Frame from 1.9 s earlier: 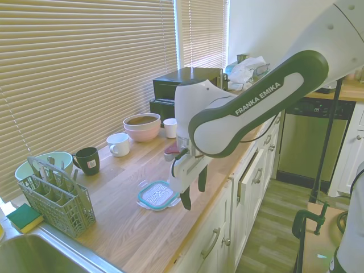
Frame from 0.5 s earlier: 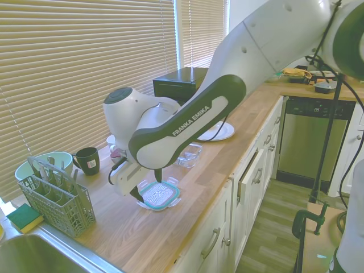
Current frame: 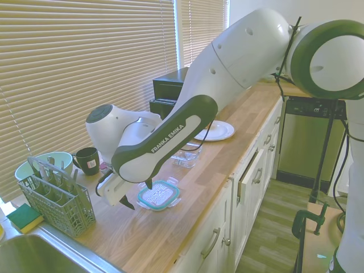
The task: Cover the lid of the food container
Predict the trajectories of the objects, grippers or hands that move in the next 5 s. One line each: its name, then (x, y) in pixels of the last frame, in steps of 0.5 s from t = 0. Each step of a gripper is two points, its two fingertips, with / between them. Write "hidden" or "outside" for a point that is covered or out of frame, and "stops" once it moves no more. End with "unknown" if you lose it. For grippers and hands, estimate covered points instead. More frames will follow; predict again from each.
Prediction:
clear lid with teal rim: (159, 195) (159, 195) (159, 195) (159, 195) (159, 195) (160, 194) (161, 195) (160, 194) (155, 185) (157, 179) (161, 171)
robot gripper: (135, 210)/(151, 189) (135, 213)/(152, 192) (137, 212)/(154, 191) (139, 210)/(155, 190) (142, 209)/(155, 192) (145, 207)/(153, 197) (145, 206)/(151, 200) (144, 204)/(149, 200) (141, 179)/(144, 177) (151, 168)/(155, 165) (158, 157)/(162, 154)

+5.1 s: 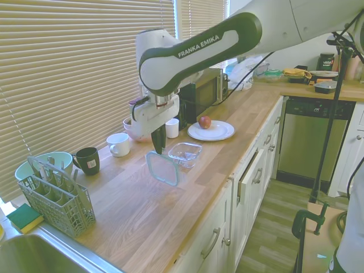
clear lid with teal rim: (162, 168) (167, 153) (170, 153) (174, 149) (176, 147) (177, 144) (179, 141) (180, 142) (183, 143) (184, 145) (184, 146)
robot gripper: (160, 154)/(164, 151) (165, 140)/(168, 137) (168, 139)/(171, 137) (172, 136)/(175, 133) (175, 133)/(177, 131) (178, 129)/(181, 127) (181, 125)/(184, 123) (184, 126)/(187, 124) (190, 129)/(192, 127) (192, 133)/(194, 131) (192, 135)/(194, 133)

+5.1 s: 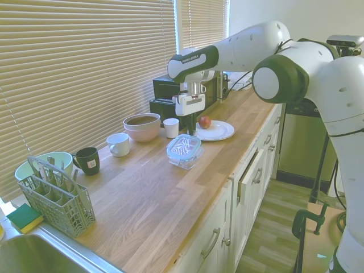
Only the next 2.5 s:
robot gripper: (192, 136)/(194, 134) (193, 139)/(196, 137) (194, 142)/(196, 140) (193, 143)/(196, 139) (189, 144)/(196, 138) (188, 142)/(198, 135)

